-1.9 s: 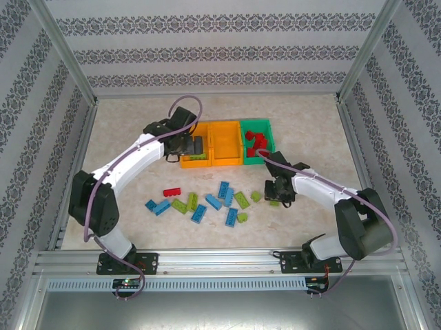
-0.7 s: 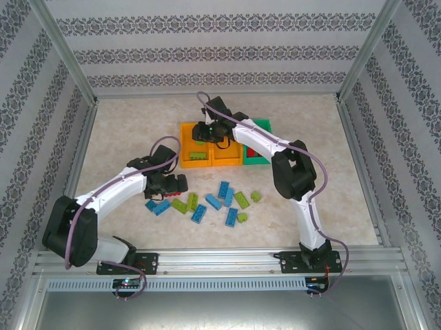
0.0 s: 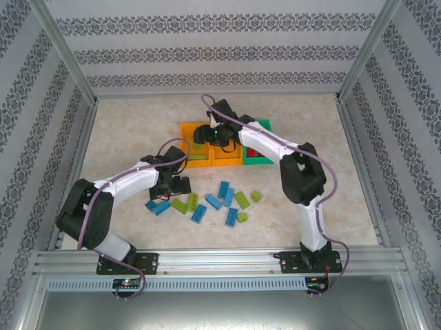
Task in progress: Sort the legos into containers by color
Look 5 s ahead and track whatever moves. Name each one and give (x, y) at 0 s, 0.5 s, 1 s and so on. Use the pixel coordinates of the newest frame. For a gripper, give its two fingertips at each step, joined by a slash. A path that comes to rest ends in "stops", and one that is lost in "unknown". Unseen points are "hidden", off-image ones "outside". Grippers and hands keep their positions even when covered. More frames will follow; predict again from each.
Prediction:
small green brick: (197, 143) (196, 142) hidden hidden hidden hidden (196, 143) (195, 145) (194, 147) (194, 149) (198, 155)
long red brick: (172, 192) (172, 192) hidden hidden hidden (259, 144) (259, 145) hidden hidden hidden hidden
small green brick: (256, 196) (256, 196) (256, 196) hidden hidden hidden hidden hidden hidden (194, 144) (197, 146)
robot's left gripper: (161, 195)/(185, 191) (165, 193)/(180, 191) (180, 175)/(195, 173) (237, 142)/(251, 141) (246, 143)/(261, 141) (241, 143)/(262, 139) (223, 144)/(244, 138) (181, 167)/(204, 160) (151, 194)/(175, 187) (143, 213)/(166, 200) (150, 215)/(171, 201)
robot's right gripper: (197, 139)/(211, 141) (241, 142)/(256, 145) (272, 164)/(287, 170) (271, 186)/(286, 190) (258, 201)/(273, 201) (252, 201)/(266, 199) (253, 197)/(258, 196) (224, 160)/(229, 159) (199, 140)/(204, 141) (193, 139)/(202, 141) (195, 141)/(209, 143)

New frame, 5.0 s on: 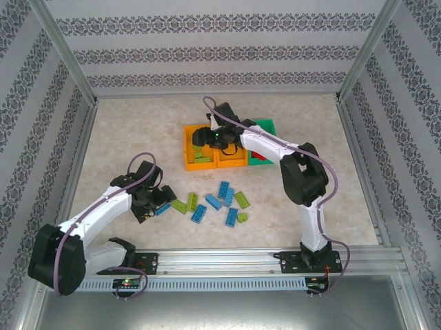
long blue brick: (161, 207) (161, 207) (170, 189) (179, 171) (195, 161) (212, 151) (228, 141) (228, 141) hidden hidden hidden
robot's left gripper: (150, 215)/(171, 201) (153, 214)/(172, 201) (156, 209)/(171, 200) (174, 174)/(189, 165) (213, 138)/(228, 130) (221, 138)/(238, 129) (214, 141)/(235, 132) (195, 152)/(217, 143) (175, 156)/(197, 146) (144, 191)/(167, 179) (139, 214)/(162, 201)
robot's right gripper: (196, 141)/(209, 143) (216, 142)/(231, 144) (239, 150)/(254, 154) (254, 172)/(270, 175) (253, 189)/(269, 191) (246, 205)/(262, 204) (240, 219)/(255, 216) (237, 219)/(252, 215) (241, 217)/(248, 215) (220, 174)/(227, 173) (200, 146)/(208, 146)

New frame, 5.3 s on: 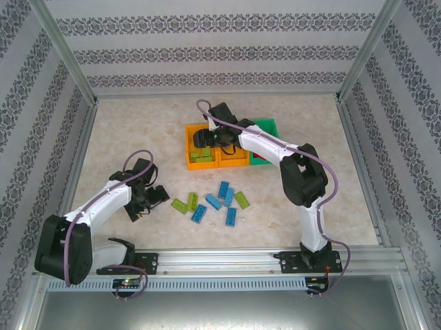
small blue brick: hidden (153, 204) hidden hidden hidden hidden (235, 146) (235, 146) (235, 146) (235, 146) hidden
robot's left gripper: (142, 214)/(163, 201) (147, 210)/(162, 200) (151, 206)/(157, 202) (184, 159)/(191, 156) (226, 138)/(232, 136) (225, 139)/(239, 135) (213, 141)/(231, 136) (200, 159)/(218, 152) (184, 166)/(202, 158) (177, 170)/(194, 161) (172, 175)/(190, 166)
robot's right gripper: (197, 142)/(210, 141) (210, 144)/(224, 143) (241, 155)/(256, 154) (252, 184)/(267, 184) (242, 204)/(257, 201) (240, 211)/(255, 206) (241, 210)/(255, 205) (241, 210)/(254, 205) (241, 209)/(252, 204) (240, 207)/(248, 202) (232, 194)/(238, 191)

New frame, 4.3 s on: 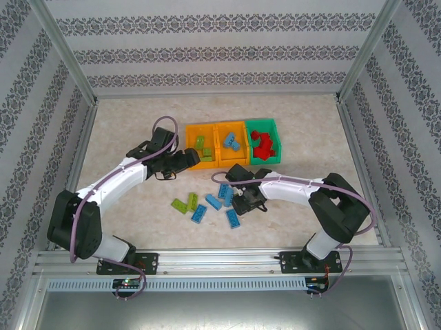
long green brick: (192, 201) (192, 201) (192, 201) (192, 201) (192, 201) (192, 201) (193, 202) (193, 202) (195, 190) (199, 159) (201, 153)
robot's left gripper: (179, 169)/(196, 161) (175, 173)/(192, 164) (168, 182)/(186, 173) (168, 192)/(186, 184) (181, 192)/(198, 188) (185, 195)/(200, 193) (188, 196)/(201, 195) (192, 196)/(198, 196) (191, 190)/(196, 190) (196, 152)/(202, 152) (199, 133)/(205, 133)
robot's right gripper: (240, 209)/(251, 203) (234, 199)/(240, 196) (218, 173)/(224, 170) (204, 150)/(210, 148) (196, 144)/(210, 144) (219, 141)/(236, 142) (242, 148)/(261, 151) (246, 154)/(265, 157) (250, 162)/(269, 165) (236, 197)/(254, 193) (227, 220)/(245, 213)

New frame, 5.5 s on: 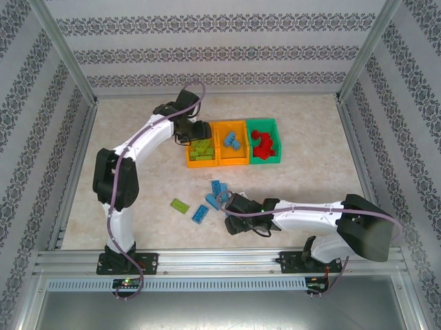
long blue brick: hidden hidden (243, 155) hidden (229, 150) (236, 149) stops
long blue brick: (200, 214) (200, 214) (200, 214) (200, 214) (200, 214) hidden hidden hidden hidden (234, 146) (234, 146)
robot's left gripper: (193, 139)/(207, 136) (176, 159)/(192, 157) (176, 176)/(192, 179) (185, 198)/(200, 204) (190, 207)/(204, 215) (192, 213)/(204, 220) (197, 207)/(204, 210) (220, 151)/(227, 153) (224, 140)/(235, 141) (202, 146)/(226, 146) (158, 202)/(181, 192)
robot's right gripper: (231, 225)/(245, 219) (234, 216)/(241, 213) (239, 159)/(246, 159) (229, 139)/(237, 140) (227, 141)/(242, 144) (234, 139)/(251, 142) (255, 152)/(273, 156) (255, 183)/(273, 185) (257, 187)/(274, 191) (254, 191)/(272, 194) (242, 189)/(260, 190)

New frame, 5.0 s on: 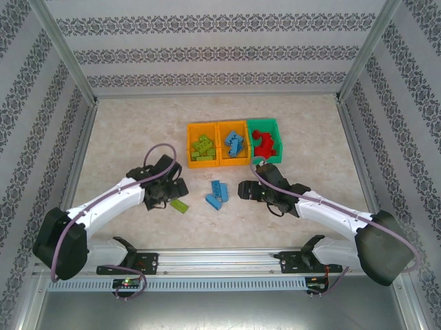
long green brick: (179, 206) (179, 206) (178, 206) (177, 207) (188, 180) (198, 153) (203, 142) stops
long blue brick: (224, 192) (224, 192) (224, 192) (224, 192) (224, 192) (224, 192) (224, 192) (226, 192) (228, 192) (236, 181) (241, 162)
robot's left gripper: (158, 201)/(182, 191) (168, 209)/(187, 195) (174, 210)/(186, 201) (175, 209)/(181, 204) (185, 159)/(193, 155) (199, 139)/(208, 137) (194, 144)/(208, 142) (184, 148)/(201, 145) (184, 156)/(200, 152) (180, 158)/(197, 154) (194, 175)/(211, 174)
robot's right gripper: (242, 189)/(260, 190) (234, 189)/(252, 190) (231, 190)/(249, 190) (232, 190)/(250, 190) (231, 190)/(250, 189) (226, 188)/(244, 188) (221, 193)/(235, 192) (227, 196)/(236, 195) (226, 197)/(237, 196) (234, 192)/(239, 191) (237, 151)/(242, 152)

